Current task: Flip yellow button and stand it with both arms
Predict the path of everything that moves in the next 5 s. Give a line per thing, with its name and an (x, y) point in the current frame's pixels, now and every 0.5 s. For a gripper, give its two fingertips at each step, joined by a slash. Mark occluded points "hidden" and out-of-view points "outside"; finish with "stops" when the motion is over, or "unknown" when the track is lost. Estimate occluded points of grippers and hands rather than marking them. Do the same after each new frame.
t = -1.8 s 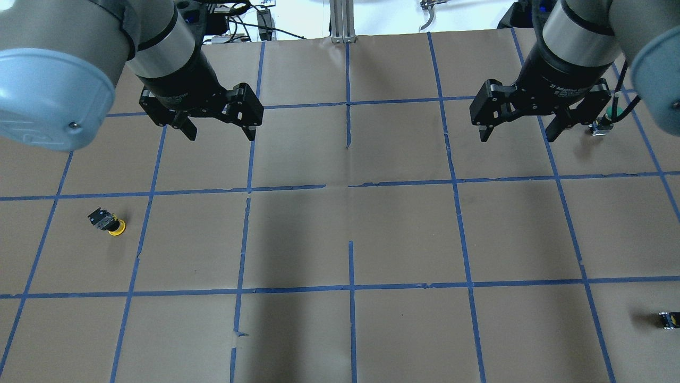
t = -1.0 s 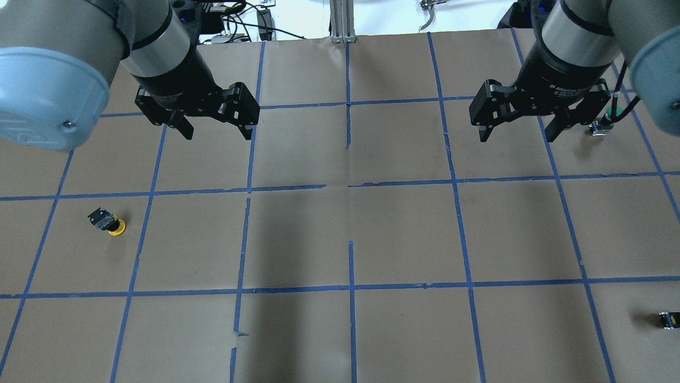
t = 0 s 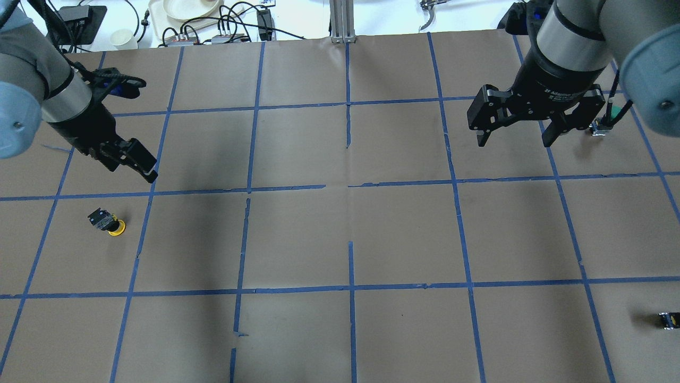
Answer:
yellow push button: (106, 221) (106, 221) (106, 221) (106, 221) (106, 221) (108, 220) (124, 215) (169, 209) (237, 201) (301, 188) (335, 177)
robot's left gripper: (119, 168)/(155, 178) (100, 171)/(118, 201) (104, 193)/(109, 226) (109, 205)/(110, 229) (105, 208)/(106, 229) (105, 213)/(106, 225) (122, 206)/(124, 217) (184, 196)/(189, 205) (245, 192)/(250, 196) (289, 189)/(292, 186) (340, 173)/(339, 169)
robot's right gripper: (484, 138)/(544, 139) (482, 145)/(542, 146) (480, 148)/(540, 149) (484, 152)/(544, 153) (485, 153)/(545, 154) (484, 151)/(544, 152) (485, 151)/(545, 151) (486, 151)/(545, 151) (495, 151)/(553, 160) (477, 140)/(529, 162) (457, 127)/(501, 158)

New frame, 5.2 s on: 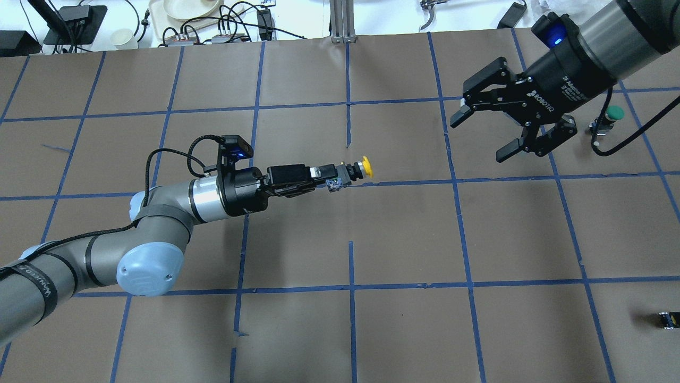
yellow push button: (348, 173) (382, 173) (403, 170) (407, 166) (407, 166) (407, 168) (416, 163) (427, 156) (454, 153) (515, 158) (576, 163)
robot's left gripper: (358, 174)/(356, 170) (378, 174)/(374, 170) (393, 167)/(389, 163) (395, 165)/(391, 161) (395, 165)/(392, 161) (396, 164)/(392, 160) (395, 163)/(391, 159) (390, 163)/(379, 150) (377, 156)/(386, 142) (348, 117)/(377, 101) (298, 135)/(339, 122)
robot's right gripper: (443, 116)/(482, 152) (425, 106)/(458, 148) (416, 130)/(450, 173) (415, 139)/(449, 182) (415, 145)/(447, 187) (413, 151)/(435, 181) (415, 157)/(429, 178) (416, 157)/(431, 178) (451, 134)/(466, 154) (525, 142)/(543, 155) (591, 149)/(611, 150)

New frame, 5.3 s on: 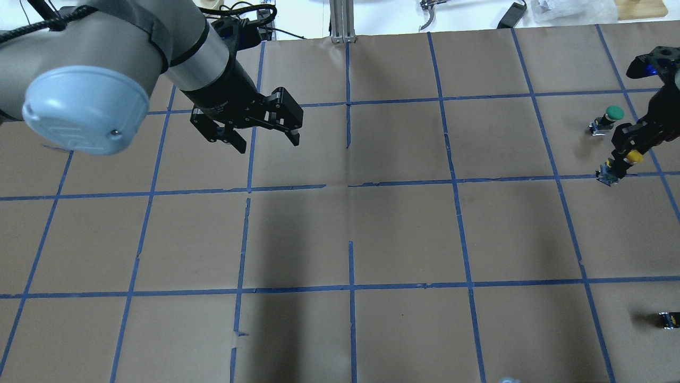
yellow push button: (618, 167) (627, 178) (630, 192) (632, 204) stops
robot's left gripper: (249, 149)/(297, 141) (200, 131)/(254, 128) (194, 128)/(249, 125) (194, 129)/(249, 126) (194, 130)/(249, 127) stops
robot's right gripper: (613, 154)/(632, 151) (625, 167)/(643, 160) (628, 186)/(646, 179) (631, 195)/(648, 187) (632, 198)/(649, 190) (635, 199)/(652, 191) (637, 200)/(654, 192) (635, 205)/(671, 188) (623, 195)/(668, 185) (552, 175)/(598, 173) (482, 172)/(529, 177)

